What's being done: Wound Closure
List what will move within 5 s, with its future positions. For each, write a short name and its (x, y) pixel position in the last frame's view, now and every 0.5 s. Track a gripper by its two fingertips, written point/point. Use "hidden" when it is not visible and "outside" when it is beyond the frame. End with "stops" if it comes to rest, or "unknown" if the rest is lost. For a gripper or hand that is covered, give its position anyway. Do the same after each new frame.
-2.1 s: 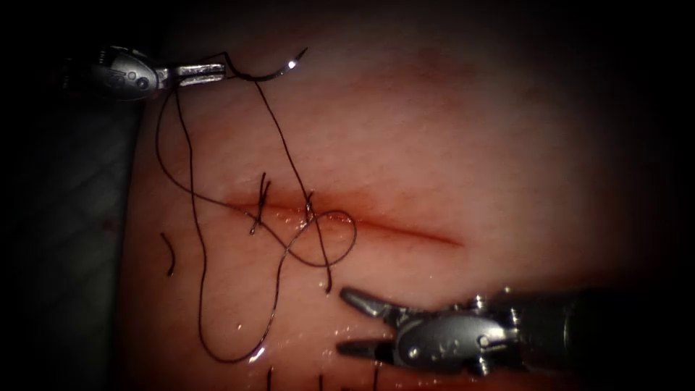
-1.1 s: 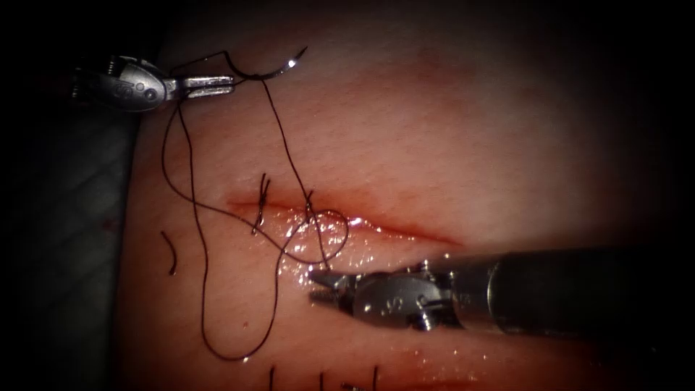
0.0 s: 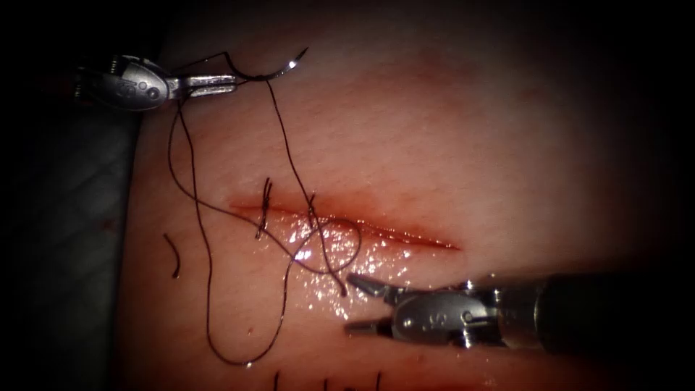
black suture thread: (251, 214) (247, 213) (245, 213) (245, 214) (244, 214) (244, 214) (247, 214) (259, 203) (260, 190) (257, 187) (256, 186)
left gripper: (235, 79)/(235, 88) (227, 89)/(227, 98) (230, 98)/(230, 108) (229, 103)/(229, 112) (228, 105)/(228, 114) (229, 106)/(229, 115) (238, 102)/(238, 110) (288, 36)/(288, 42) outside outside outside
right gripper: (349, 277)/(345, 328) (391, 263)/(392, 314) (370, 220)/(371, 267) (327, 230)/(328, 275) (308, 240)/(310, 279) (294, 265)/(295, 282) (286, 277)/(286, 284) (283, 288)/(282, 295) stops

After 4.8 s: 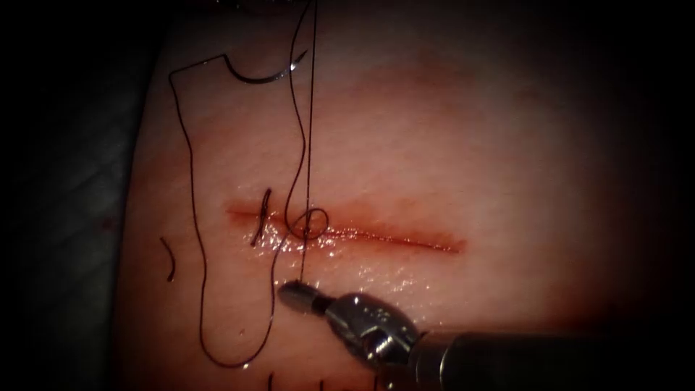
black suture thread: (256, 186) (255, 186) (256, 184) (260, 208) (246, 219) (246, 241) (248, 261) (267, 264) (279, 258) stops
left gripper: outside outside outside (298, 60)/(297, 69) (224, 171)/(222, 182) (220, 250)/(217, 263) (226, 325)/(220, 341) (271, 316)/(267, 332) (279, 268)/(276, 282) (279, 235)/(278, 246) (283, 231)/(280, 242)
right gripper: (280, 287)/(278, 293) (280, 293)/(278, 300) (282, 286)/(281, 292) (289, 368)/(285, 390) (324, 364)/(321, 377) (336, 297)/(334, 308) (325, 245)/(323, 255) (269, 233)/(267, 243) (257, 218)/(255, 228) (275, 207)/(275, 217) (297, 249)/(304, 259)

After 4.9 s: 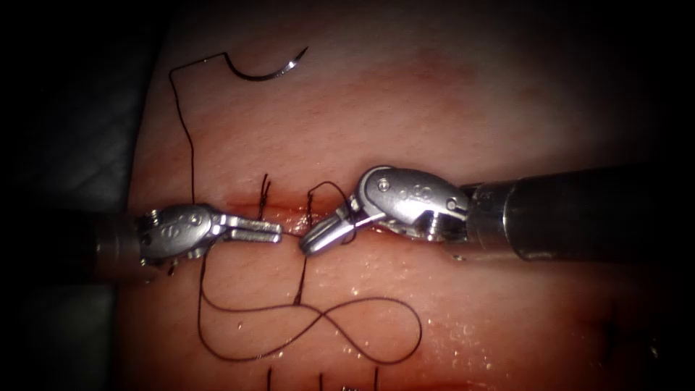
black suture thread: (281, 258) (281, 263) (280, 263) (279, 261) (279, 261) (278, 263) (276, 267) (271, 273) (273, 273) (270, 273) (267, 270)
left gripper: (282, 228)/(280, 239) (283, 243)/(281, 254) (279, 247)/(277, 258) (274, 245)/(272, 255) (269, 248)/(267, 258) (270, 276)/(268, 287) (269, 344)/(266, 355) outside outside outside outside
right gripper: (301, 244)/(306, 253) (280, 265)/(298, 285) (274, 268)/(307, 293) (275, 279)/(310, 305) (282, 292)/(300, 305) (287, 267)/(291, 272) (295, 214)/(299, 222) (309, 187)/(313, 194) (315, 172)/(318, 181) (313, 150)/(316, 159) (316, 145)/(319, 153)

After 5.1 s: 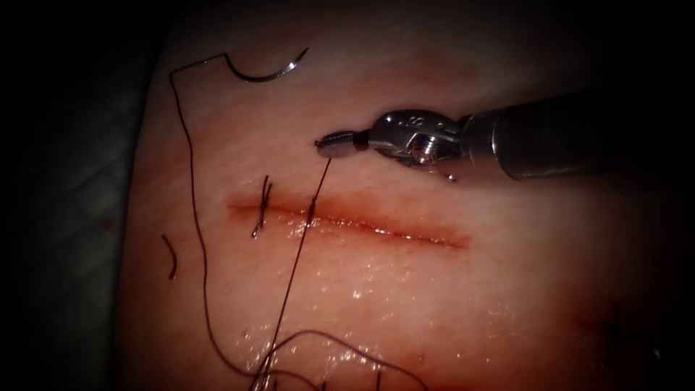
black suture thread: (266, 269) (269, 270) (268, 267) (266, 257) (267, 245) (266, 242) (265, 248) stops
left gripper: outside outside (289, 295)/(283, 311) (295, 201)/(290, 216) (323, 149)/(319, 164) (300, 129)/(298, 142) (276, 154)/(273, 166) (261, 162)/(258, 175) (269, 160)/(266, 172) (257, 156)/(255, 168) (264, 168)/(262, 179)
right gripper: (317, 144)/(320, 153) (324, 122)/(323, 167) (321, 142)/(323, 200) (285, 168)/(285, 228) (241, 207)/(241, 216) (217, 201)/(217, 211) (233, 178)/(233, 188) (248, 207)/(248, 217) (207, 197)/(207, 205) (185, 174)/(184, 184) (207, 165)/(206, 174)

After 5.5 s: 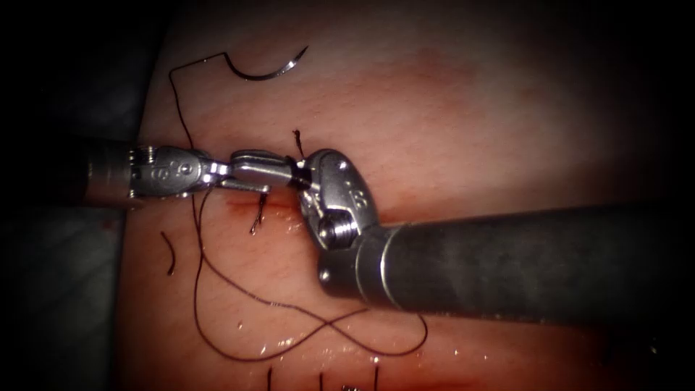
black suture thread: (270, 249) (272, 252) (273, 253) (273, 253) (272, 253) (271, 253) (271, 246) (271, 225) (268, 209) (264, 206) (260, 209)
left gripper: (270, 179)/(268, 190) (285, 207)/(282, 218) (292, 219)/(289, 230) (294, 220)/(291, 231) (293, 220)/(291, 230) (279, 213)/(277, 223) (271, 165)/(270, 174) (282, 86)/(282, 95) (290, 49)/(290, 57) (290, 40)/(290, 48) (289, 42)/(289, 50)
right gripper: (230, 155)/(229, 165) (274, 152)/(260, 174) (290, 148)/(269, 174) (289, 142)/(263, 168) (287, 139)/(261, 162) (283, 145)/(271, 158) (290, 153)/(286, 160) (298, 180)/(293, 189) (298, 213)/(293, 222) (299, 230)/(295, 239) (302, 239)/(297, 247)

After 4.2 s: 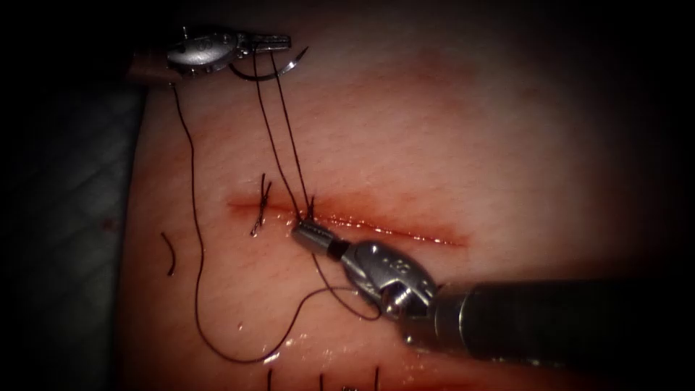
black suture thread: (266, 204) (262, 207) (259, 211) (255, 214) (242, 214) (241, 222) (241, 229) (242, 234) (243, 238) (251, 245) (258, 254)
left gripper: (290, 39)/(290, 47) (290, 41)/(290, 48) (289, 43)/(289, 50) (289, 45)/(289, 52) (241, 137)/(239, 147) (219, 152)/(218, 166) (217, 172)/(215, 187) (233, 201)/(231, 217) (248, 224)/(245, 242) (255, 231)/(252, 251) outside
right gripper: (298, 225)/(293, 234) (300, 234)/(296, 242) (303, 242)/(298, 250) (306, 251)/(301, 258) (350, 238)/(324, 293) (342, 211)/(321, 263) (291, 185)/(275, 223) (275, 178)/(258, 219) (266, 175)/(254, 204) (334, 171)/(322, 198) (435, 159)/(411, 212)

